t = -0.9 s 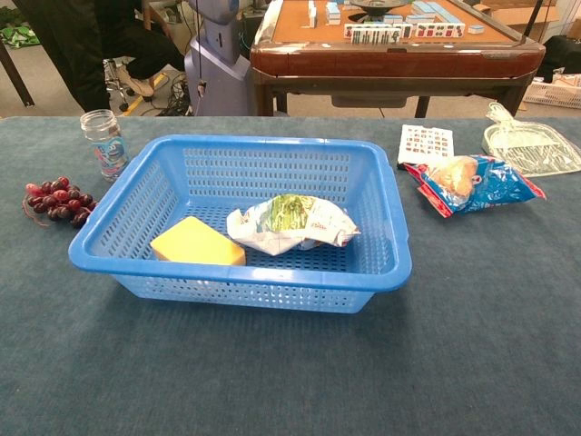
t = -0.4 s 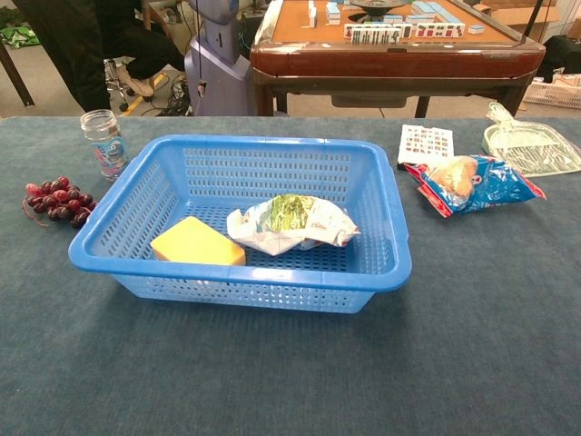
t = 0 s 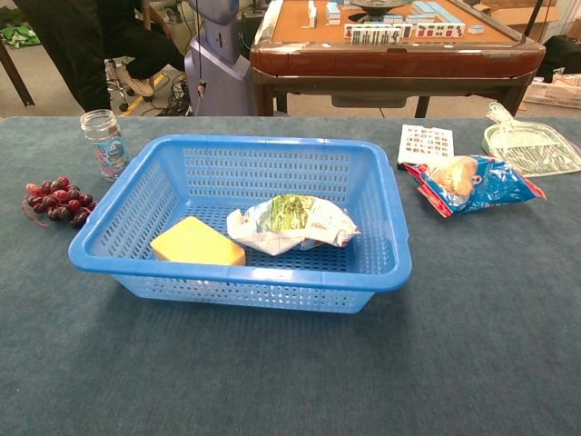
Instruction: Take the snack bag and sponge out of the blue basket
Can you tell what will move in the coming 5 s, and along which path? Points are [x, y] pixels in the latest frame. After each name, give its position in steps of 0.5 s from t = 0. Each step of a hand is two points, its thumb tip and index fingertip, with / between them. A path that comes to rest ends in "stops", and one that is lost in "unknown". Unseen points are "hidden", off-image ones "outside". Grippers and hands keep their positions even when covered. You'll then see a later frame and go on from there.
white and green snack bag: [292, 224] [292, 224] [292, 224] [292, 224] [300, 230] [302, 168] [445, 74] [455, 185] [459, 230] stops
five-fingered robot hand: outside [469, 166]/[385, 84] [376, 195]/[298, 115] [294, 233]/[221, 163] [284, 260]/[241, 224] [270, 169]/[248, 149] [409, 69]/[389, 44] [469, 130]/[431, 83] [469, 114]/[417, 53] [366, 77]/[299, 53] [238, 117]/[175, 130]

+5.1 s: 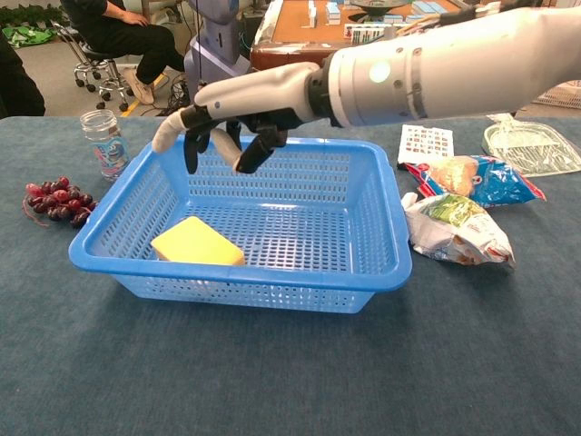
yellow and green sponge: [197, 248] [197, 248] [197, 248] [254, 236] [265, 233] [265, 233] [261, 218] [251, 181] [426, 113] [488, 173] [509, 199]
five-fingered robot hand: [215, 133]/[155, 149] [188, 175]/[140, 198] [184, 211]/[143, 232] [243, 195]/[202, 213] [284, 237]/[210, 196] [286, 262]/[209, 208] [280, 249]/[209, 200] [263, 209]/[211, 166] [436, 138]/[382, 89] [517, 195]/[447, 122] [569, 173]/[501, 80]

